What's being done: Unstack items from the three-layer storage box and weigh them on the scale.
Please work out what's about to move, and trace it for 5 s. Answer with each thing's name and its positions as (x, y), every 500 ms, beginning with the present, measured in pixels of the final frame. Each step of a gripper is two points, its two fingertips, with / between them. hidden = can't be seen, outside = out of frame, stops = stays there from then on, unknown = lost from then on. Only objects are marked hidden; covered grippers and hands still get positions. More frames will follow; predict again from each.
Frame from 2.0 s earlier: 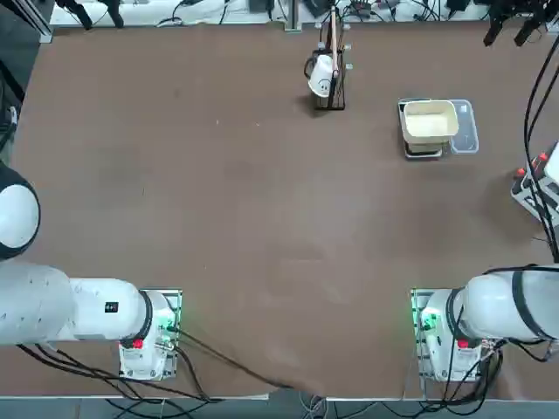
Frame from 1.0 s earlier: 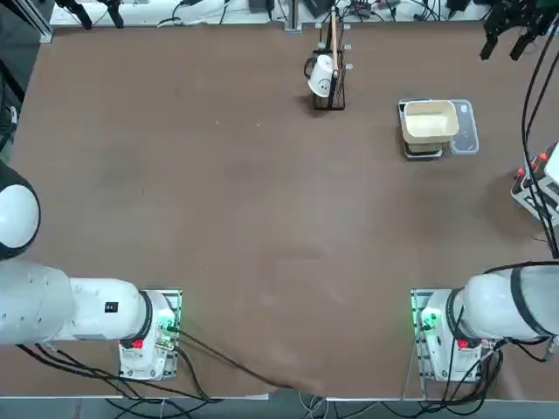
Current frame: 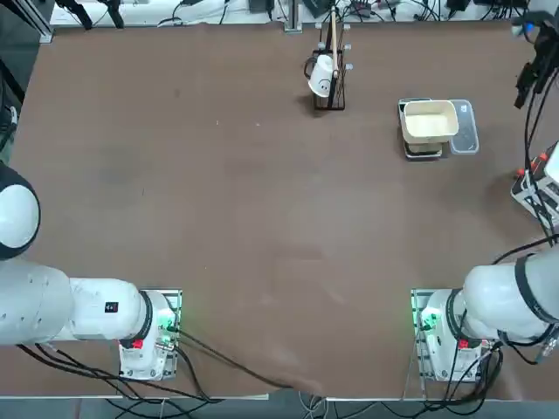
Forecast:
translucent top drawer with red knob: (556, 169) (556, 169) (556, 169) (556, 169) (556, 169) (556, 169) (556, 169) (555, 168) (554, 166) (537, 152) (534, 149)
right gripper: (518, 107)/(537, 93) (529, 136)/(541, 119) (530, 151)/(541, 135) (532, 161)/(542, 145) (533, 165)/(542, 151) (536, 164)/(542, 154) (537, 162)/(541, 156) (535, 161)/(539, 155) (532, 157)/(535, 152) (514, 144)/(518, 138) (509, 141)/(514, 134)

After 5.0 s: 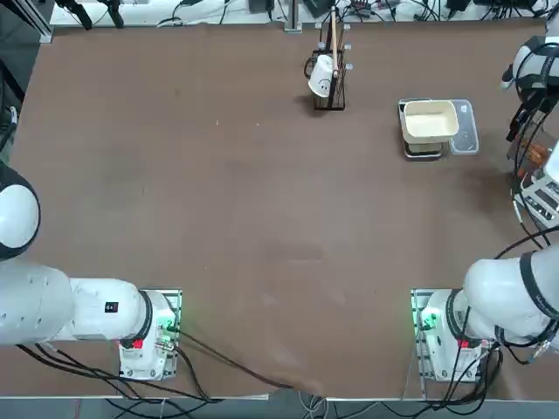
brown toy chicken piece: (534, 151) (532, 150) (531, 148) (531, 148) (531, 148) (531, 148) (531, 148) (531, 148) (531, 148) (520, 132) (509, 116)
right gripper: (509, 141)/(514, 134) (515, 129)/(521, 117) (521, 117)/(529, 100) (531, 138)/(540, 122) (531, 143)/(539, 128) (528, 149)/(536, 134) (525, 152)/(534, 137) (526, 153)/(533, 141) (527, 152)/(531, 145) (514, 133)/(519, 126) (501, 114)/(508, 106)

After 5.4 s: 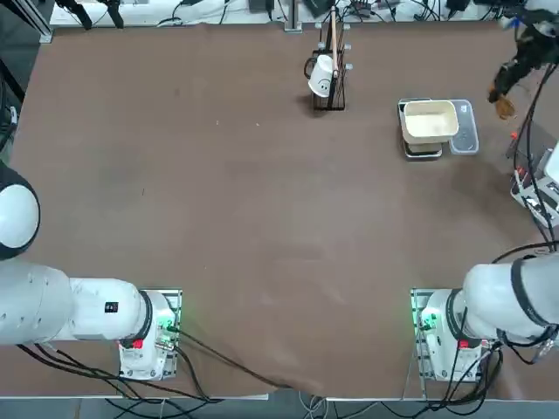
brown toy chicken piece: (501, 104) (468, 105) (442, 111) (433, 117) (433, 117) (430, 120) (426, 124) stops
right gripper: (492, 100)/(499, 92) (460, 99)/(469, 95) (436, 104)/(446, 103) (428, 110)/(438, 110) (428, 110)/(439, 110) (426, 107)/(443, 108) (437, 109)/(450, 106) (463, 119)/(465, 105) (493, 131)/(496, 118) (497, 135)/(500, 122) (493, 139)/(498, 127)

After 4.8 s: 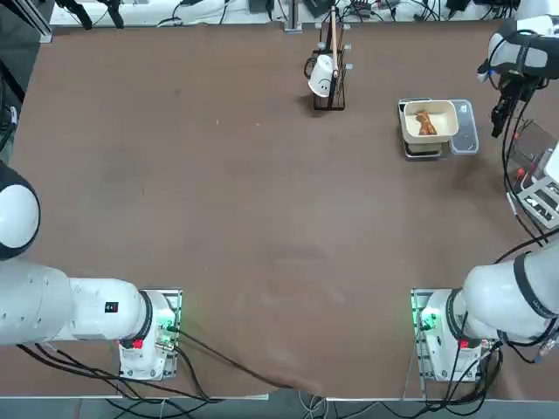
translucent top drawer with red knob: (532, 148) (532, 148) (533, 149) (539, 154) (546, 160) (551, 164) (556, 169) stops
right gripper: (494, 136)/(498, 123) (497, 141)/(500, 130) (505, 146)/(507, 138) (516, 156)/(518, 149) (522, 164)/(525, 157) (525, 167)/(528, 160) (527, 169)/(530, 162) (519, 155)/(521, 148) (516, 152)/(518, 144) (521, 164)/(524, 152) (525, 171)/(529, 159)

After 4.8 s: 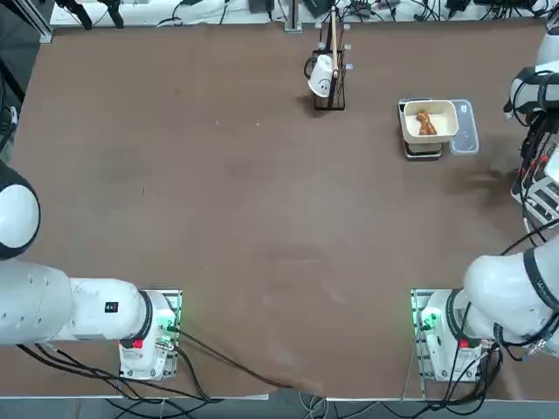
translucent middle drawer with red knob: (547, 175) (547, 175) (547, 175) (547, 175) (545, 174) (535, 167) (525, 158) (520, 155) stops
right gripper: (524, 171)/(528, 158) (526, 172)/(530, 160) (527, 171)/(530, 162) (528, 169)/(530, 163) (525, 168)/(528, 161) (514, 160)/(517, 154) (502, 151)/(505, 145) (497, 147)/(501, 138) (492, 141)/(497, 128) (491, 129)/(499, 113) (504, 127)/(514, 111)

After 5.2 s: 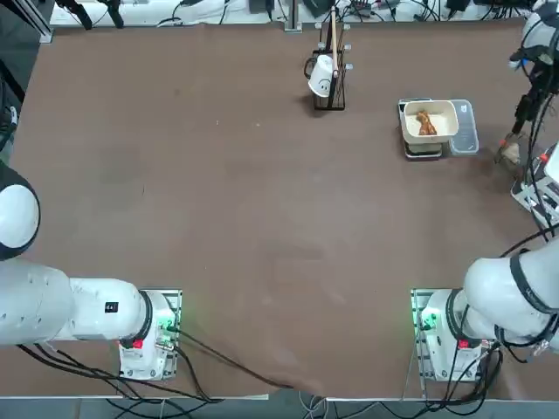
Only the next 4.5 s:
small beige item: (511, 152) (511, 152) (511, 152) (511, 152) (511, 152) (511, 152) (511, 152) (498, 138) (486, 124) (473, 110)
right gripper: (514, 134)/(524, 117) (514, 151)/(523, 136) (512, 154)/(521, 139) (509, 155)/(518, 141) (507, 156)/(515, 142) (505, 157)/(513, 144) (504, 159)/(511, 148) (491, 143)/(499, 132) (478, 128)/(486, 117) (466, 113)/(474, 102)

